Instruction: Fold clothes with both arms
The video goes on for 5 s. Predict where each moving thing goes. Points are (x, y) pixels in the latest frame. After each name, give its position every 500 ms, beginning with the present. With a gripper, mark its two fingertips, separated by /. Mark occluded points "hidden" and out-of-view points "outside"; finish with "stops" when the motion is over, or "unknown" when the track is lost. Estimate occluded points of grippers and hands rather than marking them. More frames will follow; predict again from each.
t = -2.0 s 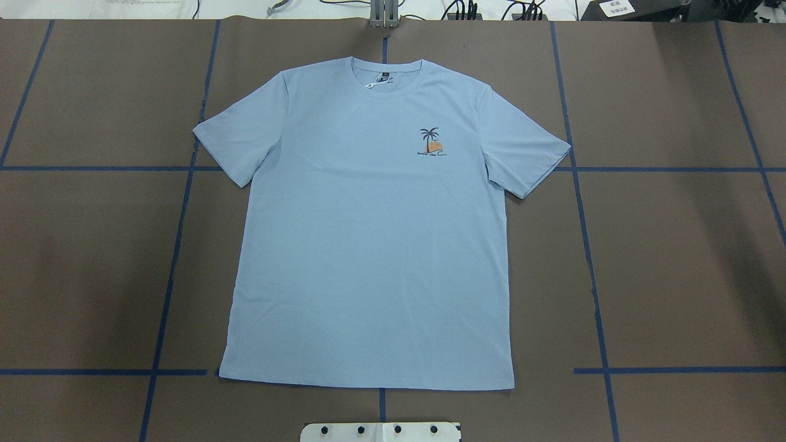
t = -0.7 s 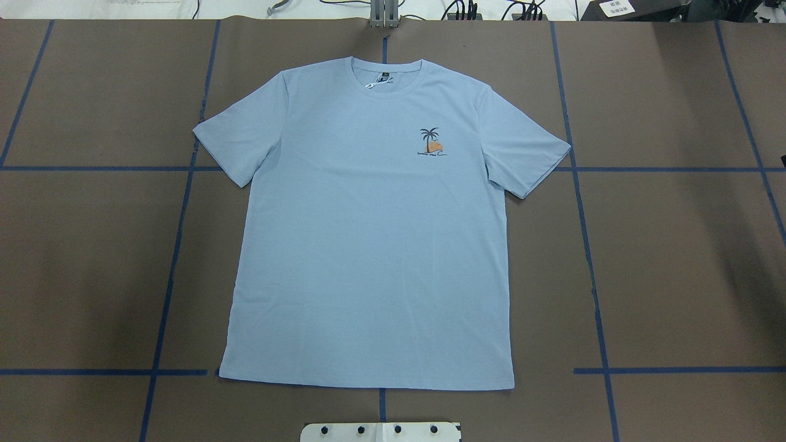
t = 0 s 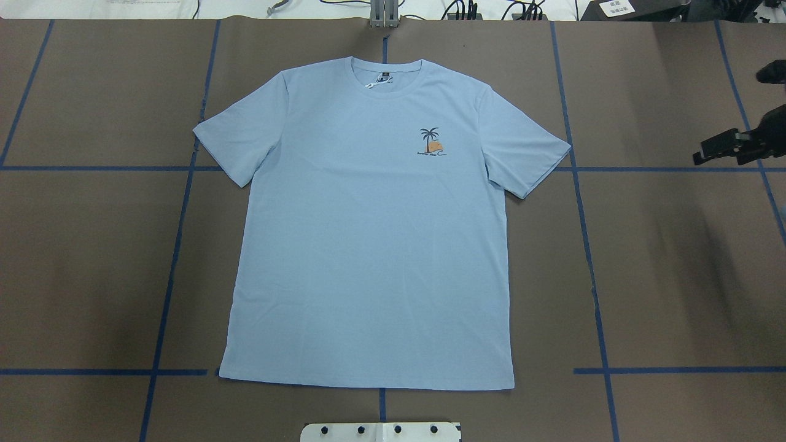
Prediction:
robot's right gripper: (689, 160)/(730, 160) (581, 121)/(622, 128) (546, 117)/(584, 126) (548, 129)/(581, 136) (554, 136)/(576, 141) (558, 140)/(578, 145) (564, 143)/(566, 144) (540, 142)/(540, 142) (477, 119)/(477, 119) (446, 114)/(446, 114) (418, 115)/(435, 121)

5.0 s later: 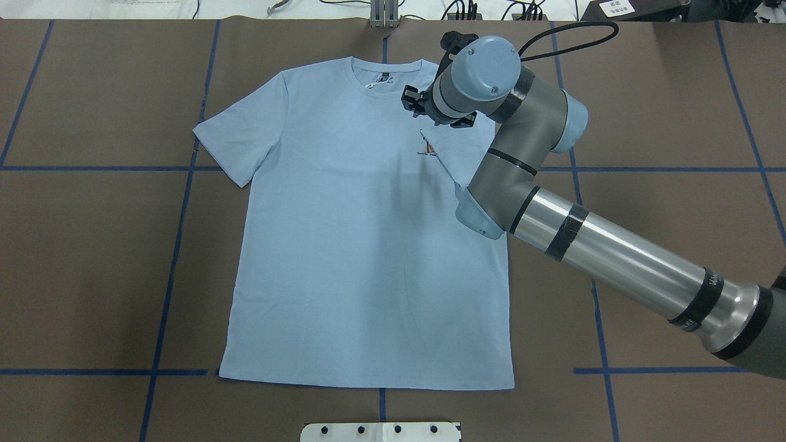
robot's left gripper: outside outside outside (67, 121)/(105, 122) (126, 119)/(162, 120) (162, 127)/(197, 125) (171, 134)/(203, 132) (181, 126)/(211, 123) (186, 125)/(215, 123) (189, 128)/(215, 127) (192, 130)/(215, 129)
robot's right gripper: (419, 115)/(435, 121) (397, 106)/(438, 122) (442, 128)/(486, 146) (482, 153)/(526, 170) (489, 155)/(533, 173) stops

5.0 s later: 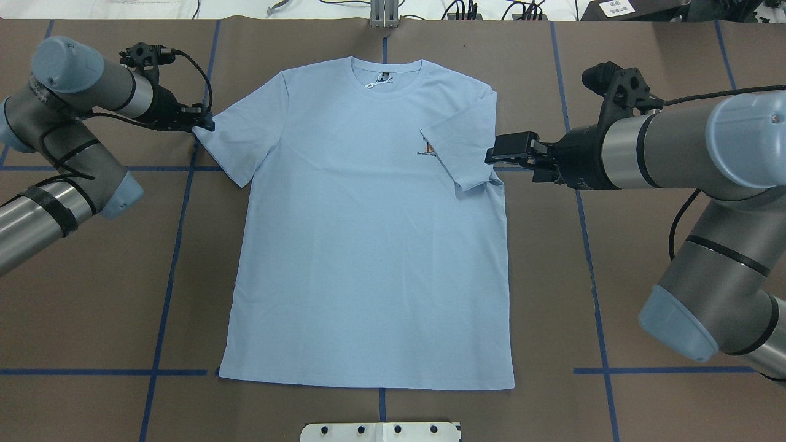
robot's left gripper: (192, 130)/(215, 129) (201, 131)/(211, 130) (212, 129)/(213, 129) (256, 122)/(257, 122) (299, 131)/(299, 131) (304, 124)/(304, 124) (302, 126)/(318, 119) (290, 154)/(317, 143) (281, 162)/(309, 150) stops
robot's right gripper: (488, 158)/(532, 175) (488, 158)/(532, 175) (488, 158)/(532, 175) (488, 157)/(532, 174) (488, 158)/(532, 175) (487, 158)/(530, 175) (482, 164)/(526, 180) (456, 242)/(500, 262) (471, 354)/(514, 376) (494, 383)/(528, 403) (496, 380)/(524, 397)

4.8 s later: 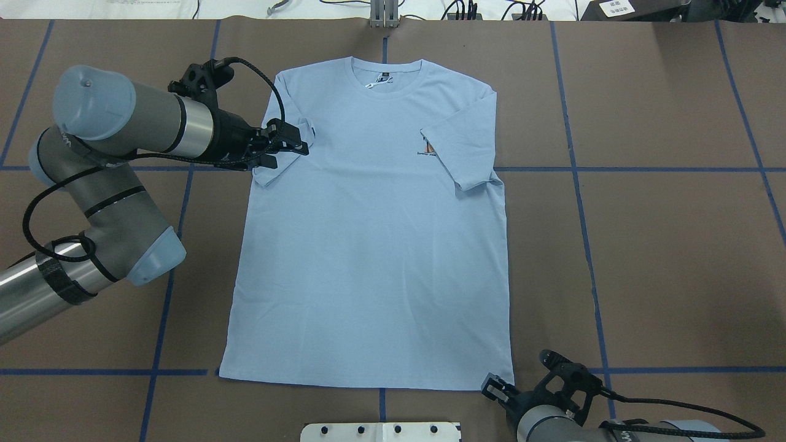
robot's left gripper: (278, 163)/(307, 150) (278, 163)/(307, 150) (279, 167)/(308, 153) (274, 248)/(305, 232) (235, 328)/(268, 313) (226, 362)/(257, 349) (220, 370)/(251, 358) (219, 372)/(248, 361) (221, 372)/(243, 363) (237, 370)/(237, 370) (251, 382)/(251, 381)
robot's right gripper: (494, 381)/(526, 401) (502, 382)/(515, 390) (507, 381)/(508, 381) (505, 379)/(506, 379) (506, 378)/(506, 378) (506, 378)/(507, 378) (506, 378)/(506, 378) (505, 378)/(505, 379) (505, 378)/(505, 378) (505, 373)/(505, 373) (512, 382)/(512, 383)

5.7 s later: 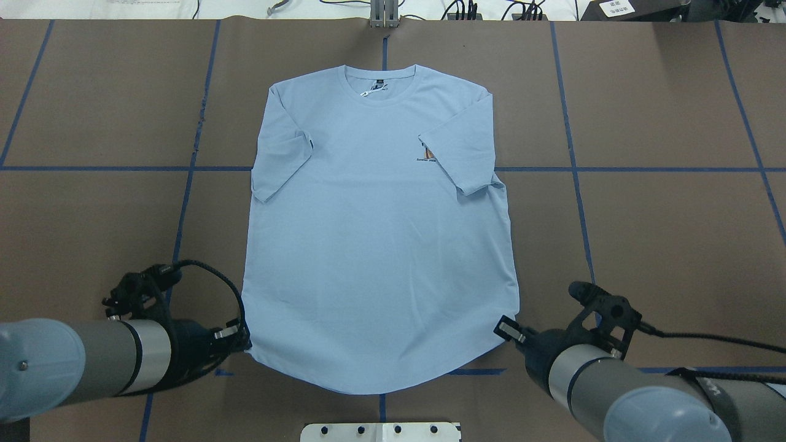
light blue T-shirt: (381, 228) (379, 190) (378, 164) (379, 155) stops
robot's left gripper: (249, 341)/(250, 341) (248, 244)/(249, 244) (244, 151)/(244, 151) (251, 110)/(251, 109) (260, 93)/(260, 93) (261, 93)/(262, 93) (262, 96)/(268, 92) (260, 95)/(272, 87) (257, 108)/(269, 100) stops
robot's right gripper: (511, 328)/(511, 328) (497, 226)/(497, 226) (507, 139)/(507, 139) (505, 109)/(505, 109) (498, 97)/(499, 98) (500, 95)/(500, 95) (492, 91)/(493, 91) (478, 91)/(500, 98) (493, 164)/(520, 178) (495, 210)/(520, 228) (494, 205)/(515, 221)

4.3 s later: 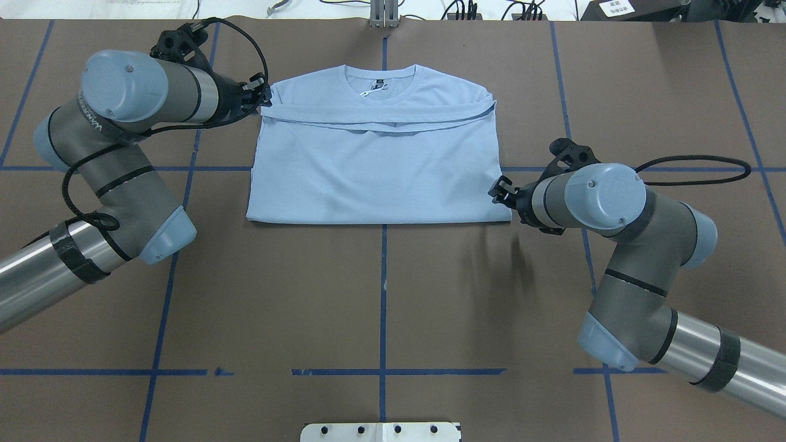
light blue T-shirt: (379, 149) (379, 149) (379, 149) (379, 149) (379, 149) (383, 155) (415, 193) (448, 237) (472, 290) stops
robot's left gripper: (257, 110)/(269, 102) (256, 111)/(268, 103) (254, 111)/(267, 104) (254, 112)/(267, 104) (255, 111)/(267, 104) (255, 110)/(268, 103) (257, 109)/(270, 101) (270, 112)/(284, 103) (298, 135)/(315, 122) (301, 173)/(321, 157) (290, 221)/(310, 207)
robot's right gripper: (497, 199)/(523, 216) (493, 210)/(516, 226) (494, 201)/(514, 216) (496, 200)/(516, 215) (496, 203)/(513, 215) (501, 209)/(501, 209) (518, 235)/(519, 235) (562, 348)/(562, 348) (562, 425)/(573, 430) (508, 317)/(552, 343) (484, 198)/(523, 229)

